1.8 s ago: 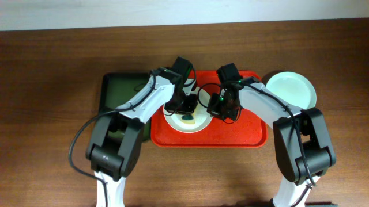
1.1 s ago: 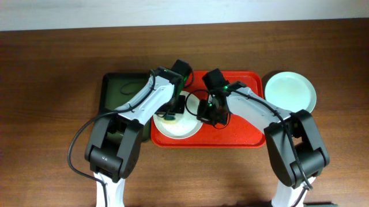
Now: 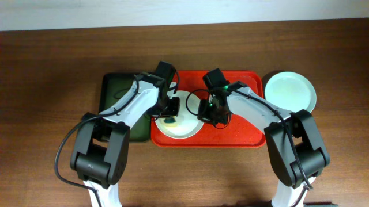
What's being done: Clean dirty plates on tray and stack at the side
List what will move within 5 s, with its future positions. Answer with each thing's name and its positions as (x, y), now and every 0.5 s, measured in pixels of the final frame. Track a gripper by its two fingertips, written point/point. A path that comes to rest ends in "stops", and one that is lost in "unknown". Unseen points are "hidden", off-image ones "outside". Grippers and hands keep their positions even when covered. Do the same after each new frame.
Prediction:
white plate: (179, 114) (180, 114) (180, 114) (180, 114) (180, 115) (182, 115) (175, 108) (154, 92) (142, 79) (138, 68) (133, 58)
green and yellow sponge: (170, 118) (175, 120) (172, 121) (176, 121) (159, 118) (130, 114) (120, 113) stops
robot's left gripper: (172, 116)/(172, 116) (176, 118)/(176, 118) (171, 119)/(171, 119) (184, 120)/(184, 120) (172, 117)/(172, 117) (116, 98)/(116, 98) (116, 109)/(116, 109) stops
robot's right gripper: (203, 121)/(203, 121) (203, 121)/(203, 121) (203, 121)/(203, 121) (203, 121)/(203, 121) (203, 121)/(203, 121) (201, 118)/(213, 122) (210, 114)/(211, 114) (181, 84)/(181, 84) (164, 72)/(164, 72) (154, 49)/(154, 49) (157, 49)/(157, 49)

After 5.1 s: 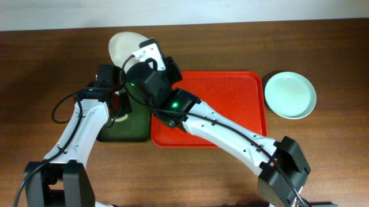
white plate: (132, 56) (210, 73) (296, 83) (292, 94) (289, 94) stops
green and yellow sponge: (121, 113) (127, 106) (135, 106) (135, 106) stops
robot's left gripper: (117, 109)/(117, 109) (126, 102)/(126, 102) (135, 104)/(135, 104) (122, 103)/(147, 104) (114, 88)/(142, 89) stops
robot's right gripper: (163, 56)/(163, 56) (239, 74)/(239, 74) (320, 97)/(320, 97) (315, 104)/(317, 106) (250, 94)/(271, 94) (235, 97)/(258, 92) (235, 97)/(258, 92) (245, 80)/(273, 72) (290, 132)/(341, 111) (264, 146)/(303, 130) (257, 125)/(294, 113)

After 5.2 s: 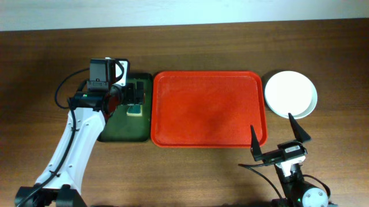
robot's left gripper: (114, 89)/(142, 89) (114, 89)/(142, 89) (114, 89)/(142, 89) (103, 79)/(135, 81) (65, 116)/(110, 120) (83, 148)/(121, 152) (72, 125)/(115, 132) (100, 130)/(131, 131) stops
robot's right gripper: (253, 125)/(288, 114) (244, 132)/(273, 121) stops

